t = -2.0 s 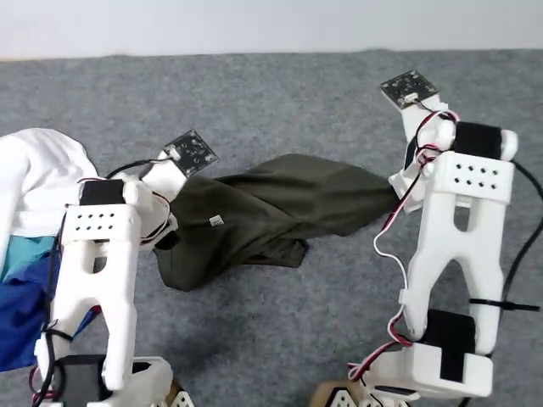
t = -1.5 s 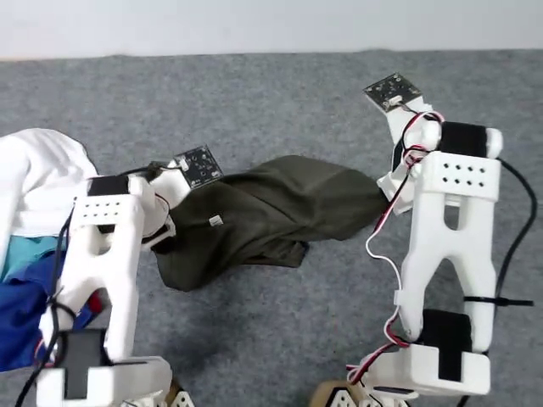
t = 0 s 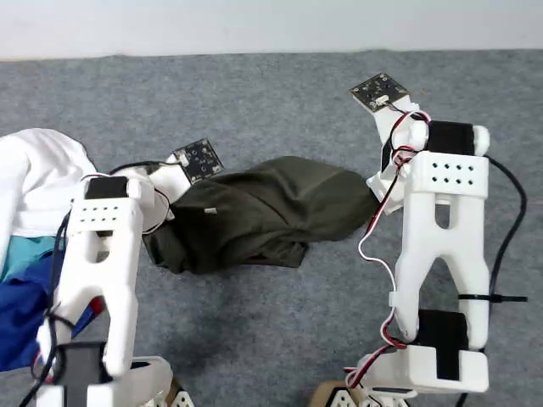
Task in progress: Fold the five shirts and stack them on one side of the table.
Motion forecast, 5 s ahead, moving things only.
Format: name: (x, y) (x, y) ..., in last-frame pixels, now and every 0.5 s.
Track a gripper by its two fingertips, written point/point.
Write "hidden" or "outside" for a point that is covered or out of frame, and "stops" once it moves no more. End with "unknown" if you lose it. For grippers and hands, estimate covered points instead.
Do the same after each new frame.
dark green T-shirt: (257, 214) (244, 197) (238, 158) (261, 150) (293, 212) (284, 278) (294, 249) (307, 210) (306, 205) (312, 203) (318, 185)
left gripper: (145, 235)/(140, 230) (118, 165)/(112, 160) (65, 71)/(55, 67) (24, 29)/(12, 28) (46, 65)/(36, 62) (0, 174)/(0, 165) (22, 127)/(14, 122) (86, 93)/(78, 90) (129, 102)/(121, 98) (164, 88)/(156, 85) (185, 50)/(177, 47)
right gripper: (376, 200)/(382, 195) (387, 161)/(394, 155) (441, 95)/(451, 90) (515, 65)/(526, 61) (533, 131)/(541, 129) outside outside (524, 88)/(534, 86) (490, 100)/(499, 98) (493, 100)/(501, 98) (510, 78)/(519, 76)

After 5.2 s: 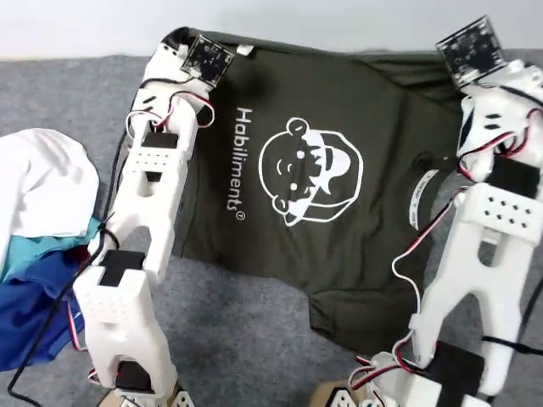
dark green T-shirt: (321, 176) (322, 168) (321, 179) (316, 210) (311, 226) (311, 231) stops
left gripper: (192, 33)/(184, 30) (205, 18)/(198, 14) (202, 41)/(195, 38) (194, 123)/(187, 119) (180, 187)/(175, 182) (174, 202)/(169, 197) (175, 209)/(170, 204) (177, 211)/(172, 206) stops
right gripper: (518, 67)/(527, 65) (520, 67)/(529, 65) (499, 92)/(508, 89) (445, 176)/(452, 172) (406, 250)/(412, 245) (389, 286)/(395, 281) (369, 309)/(374, 304) (345, 303)/(350, 298) (327, 300)/(333, 295) (332, 309)/(343, 301) (346, 313)/(364, 298)

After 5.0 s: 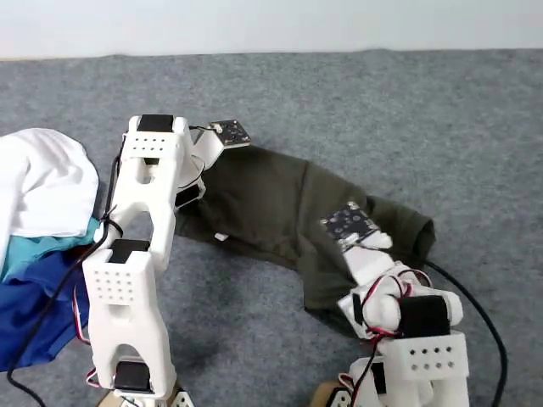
left gripper: (180, 214)/(175, 209) (180, 214)/(175, 209) (183, 206)/(177, 203) (183, 197)/(174, 195) (182, 187)/(170, 187) (187, 194)/(161, 193) (165, 167)/(139, 167) stops
right gripper: (346, 313)/(364, 298) (357, 317)/(376, 302) (400, 293)/(424, 291) (401, 280)/(425, 281) (402, 267)/(426, 270) (401, 265)/(425, 268) (396, 259)/(420, 262) (397, 249)/(421, 254) (398, 240)/(422, 245) (391, 234)/(416, 240) (383, 238)/(405, 244)

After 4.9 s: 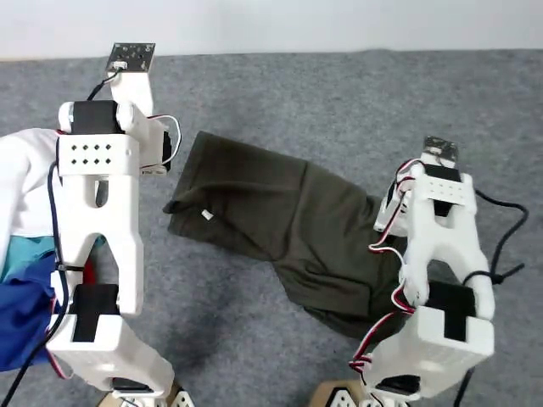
left gripper: (165, 169)/(141, 169) (165, 169)/(141, 169) (165, 169)/(141, 169) (165, 169)/(141, 169) (165, 169)/(141, 169) (165, 169)/(141, 169) (165, 169)/(141, 169) (114, 168)/(91, 171) (114, 185)/(92, 183) (125, 195)/(103, 190) (120, 197)/(98, 193)
right gripper: (382, 238)/(406, 245) (388, 235)/(401, 240) (421, 218)/(429, 221) (428, 215)/(437, 219) (436, 214)/(445, 217) (439, 209)/(456, 218) (425, 216)/(446, 223) (372, 273)/(389, 269) (347, 298)/(363, 287) (336, 309)/(353, 297) (334, 310)/(350, 300)

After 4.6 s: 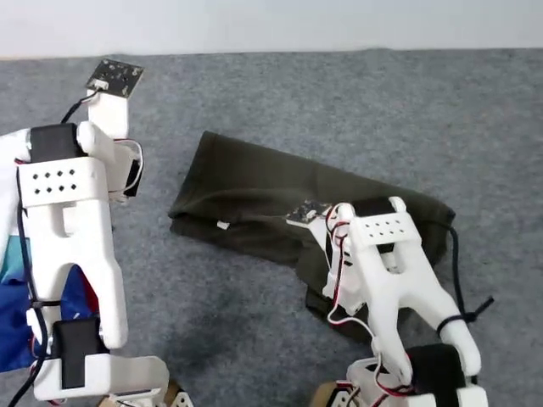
left gripper: (127, 197)/(105, 192) (118, 197)/(96, 193) (116, 198)/(94, 193) (116, 198)/(94, 193) (116, 198)/(94, 193) (116, 198)/(94, 193) (116, 198)/(94, 193) (116, 198)/(94, 193) (116, 198)/(94, 193) (116, 198)/(94, 193) (122, 197)/(100, 192)
right gripper: (335, 310)/(352, 298) (334, 310)/(349, 301) (346, 310)/(355, 303) (358, 313)/(365, 307) (364, 317)/(371, 310) (354, 320)/(364, 311) (341, 326)/(352, 317) (354, 327)/(362, 320) (367, 327)/(374, 321) (369, 328)/(378, 319) (376, 319)/(388, 309)

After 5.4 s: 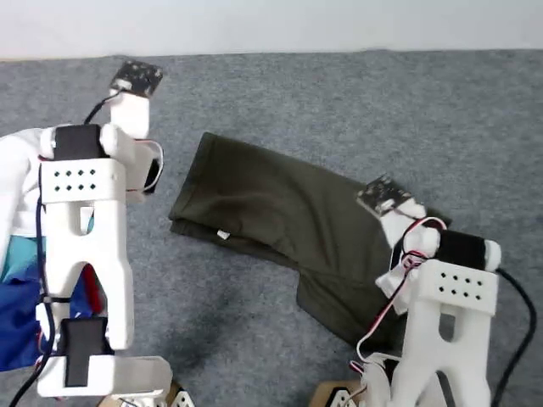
left gripper: (146, 194)/(125, 187) (174, 218)/(157, 213) (182, 217)/(164, 210) (183, 211)/(167, 203) (193, 222)/(176, 212) (186, 227)/(175, 221) (173, 199)/(165, 191) (147, 183)/(137, 176) (129, 182)/(117, 178) (125, 191)/(113, 187) (126, 190)/(114, 186)
right gripper: (391, 301)/(406, 291) (432, 299)/(449, 298) (441, 306)/(458, 305) (441, 310)/(458, 309) (439, 312)/(456, 311) (437, 314)/(454, 313) (408, 304)/(425, 299) (370, 314)/(384, 304) (343, 330)/(355, 317) (327, 337)/(339, 324) (321, 338)/(333, 326)

